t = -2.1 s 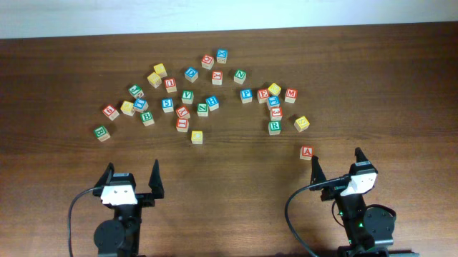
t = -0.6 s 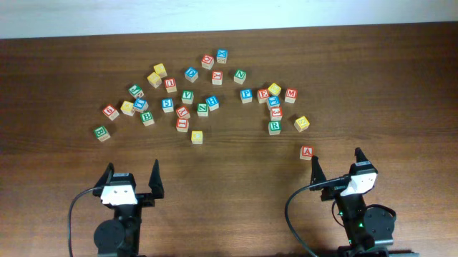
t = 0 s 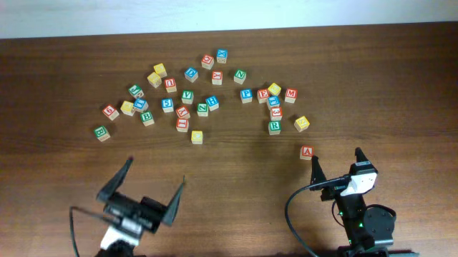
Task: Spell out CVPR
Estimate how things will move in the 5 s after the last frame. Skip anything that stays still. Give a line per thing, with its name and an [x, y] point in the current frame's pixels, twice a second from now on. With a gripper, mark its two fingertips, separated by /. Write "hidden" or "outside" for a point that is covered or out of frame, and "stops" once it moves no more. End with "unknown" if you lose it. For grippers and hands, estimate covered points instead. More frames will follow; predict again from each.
yellow C letter block: [197, 137] [197, 137] [197, 137] hidden hidden hidden hidden hidden hidden hidden [215, 181]
robot's left gripper: [132, 158]/[178, 179] [123, 121]/[169, 143] [144, 117]/[178, 119] [165, 141]/[200, 137] [166, 142]/[201, 138] [173, 138]/[207, 132] [177, 142]/[204, 139] [186, 140]/[207, 138] [194, 135]/[205, 135] [200, 140]/[207, 139] [209, 181]/[216, 181]

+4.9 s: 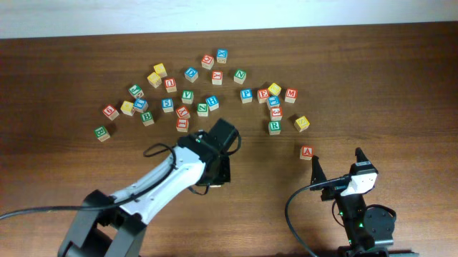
robot's left gripper: [211, 178]/[217, 178] [204, 176]/[211, 176] [205, 173]/[214, 172] [204, 173]/[213, 173] [202, 173]/[213, 172] [188, 139]/[223, 134] [112, 149]/[143, 128] [149, 137]/[182, 127] [144, 94]/[180, 86] [148, 78]/[185, 75] [176, 88]/[200, 87]

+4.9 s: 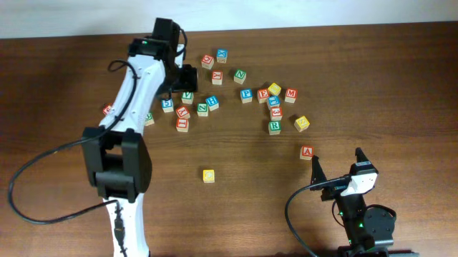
green V letter block: [188, 97] [188, 97] [188, 97] [188, 97] [190, 88] [200, 100] [216, 130] [231, 161] hidden hidden hidden
robot's left gripper: [171, 89]/[195, 87] [175, 92]/[198, 92] [179, 96]/[197, 96] [184, 96]/[192, 96] [184, 94]/[190, 95] [204, 91]/[211, 90] [209, 105]/[217, 105] [229, 158]/[236, 158] [223, 172]/[230, 172] [220, 174]/[228, 174] [219, 174]/[228, 173]

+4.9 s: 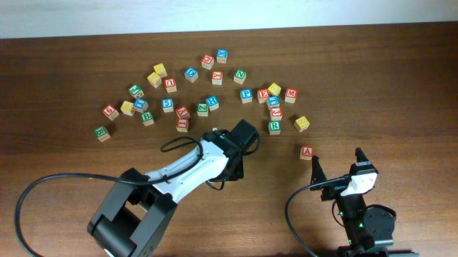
robot's left gripper: [219, 174]/[228, 173] [219, 174]/[228, 174] [217, 167]/[229, 166] [176, 114]/[211, 105] [90, 152]/[120, 126] [95, 162]/[120, 132] stops
robot's right gripper: [315, 157]/[351, 152] [315, 157]/[351, 152] [315, 157]/[351, 152] [315, 157]/[351, 152] [315, 157]/[351, 152] [315, 157]/[351, 152] [315, 157]/[351, 152] [315, 157]/[351, 152] [285, 185]/[301, 166] [333, 212]/[335, 167] [297, 151]/[324, 129]

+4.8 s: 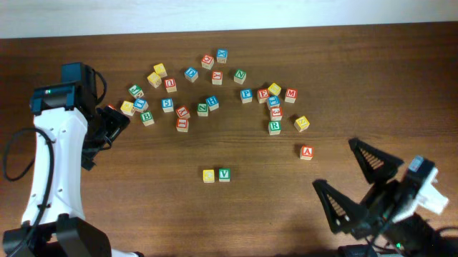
robot's right gripper: [318, 180]/[347, 146] [250, 158]/[277, 138] [319, 132]/[364, 131] [340, 141]/[382, 151] [300, 151]/[331, 161] [314, 142]/[343, 159] [325, 140]/[353, 160] [313, 135]/[340, 151] [247, 156]/[276, 159] [230, 141]/[260, 144] [242, 122]/[276, 122]

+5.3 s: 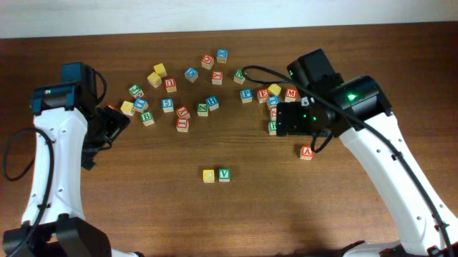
robot's right gripper: [284, 124]/[324, 125] [273, 127]/[313, 131] [262, 132]/[300, 137] [262, 132]/[299, 138] [262, 132]/[299, 138] [251, 135]/[288, 140] [264, 111]/[299, 120] [251, 76]/[283, 76] [230, 95]/[254, 90] [228, 86]/[248, 82] [232, 95]/[251, 92]

